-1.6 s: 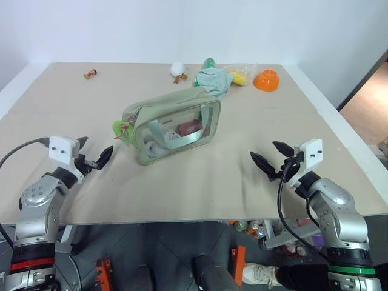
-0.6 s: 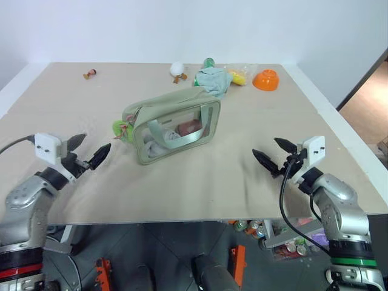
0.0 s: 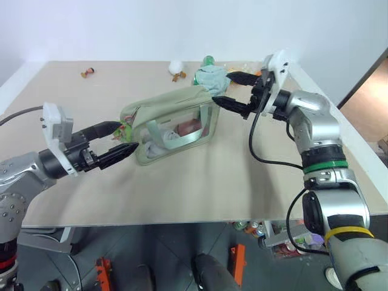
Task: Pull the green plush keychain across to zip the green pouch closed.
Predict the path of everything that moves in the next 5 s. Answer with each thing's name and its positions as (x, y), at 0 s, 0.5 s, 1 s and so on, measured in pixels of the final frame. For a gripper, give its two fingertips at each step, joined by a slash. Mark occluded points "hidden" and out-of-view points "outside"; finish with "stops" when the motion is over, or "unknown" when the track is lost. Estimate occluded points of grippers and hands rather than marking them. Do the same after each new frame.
green pouch with clear window: (170, 124) (169, 124) (172, 125) (190, 131) (204, 137) (209, 139) (209, 139) stops
green plush keychain: (122, 130) (118, 126) (119, 121) (137, 119) (155, 121) (157, 121) (157, 121) (158, 120) (159, 119) stops
left gripper: (122, 124)/(139, 143) (128, 121)/(146, 140) (132, 119)/(150, 137) (129, 116)/(146, 132) (161, 138)/(168, 164) (162, 133)/(170, 159) (139, 113)/(155, 133) (132, 109)/(150, 122) (133, 108)/(150, 119) (143, 107)/(158, 121) (152, 110)/(161, 120)
right gripper: (226, 75)/(212, 98) (217, 90)/(208, 103) (214, 105)/(209, 110) (234, 119)/(229, 125) (251, 130)/(246, 136) (256, 133)/(249, 143) (259, 124)/(246, 144) (256, 135)/(250, 142) (257, 138)/(252, 143) stops

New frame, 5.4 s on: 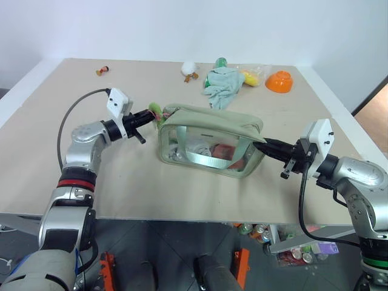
green plush keychain: (157, 114) (182, 81) (203, 113) (209, 122) (209, 115) stops
left gripper: (154, 113)/(156, 115) (177, 75)/(178, 79) (201, 106)/(199, 112) (195, 89)/(198, 119) (155, 89)/(166, 113) (152, 116)/(166, 138) (163, 123)/(171, 134) (165, 124)/(168, 126) stops
right gripper: (257, 138)/(252, 143) (257, 138)/(252, 143) (257, 139)/(252, 144) (256, 138)/(252, 142) (255, 136)/(250, 142) (255, 137)/(250, 142) (254, 137)/(249, 142) (247, 129)/(241, 139) (229, 107)/(218, 131) (211, 86)/(195, 123) (211, 105)/(202, 125)

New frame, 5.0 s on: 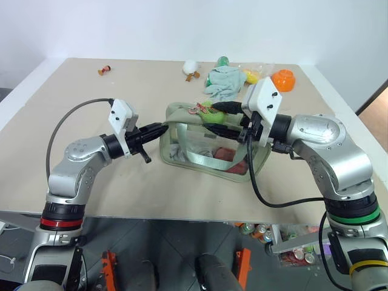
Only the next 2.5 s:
green plush keychain: (212, 113) (215, 110) (283, 101) (287, 131) (276, 148) (266, 152)
right gripper: (211, 105)/(202, 125) (217, 112)/(214, 117) (290, 100)/(287, 105) (292, 131)/(289, 135) (282, 148)/(276, 152) (275, 149)/(263, 154)

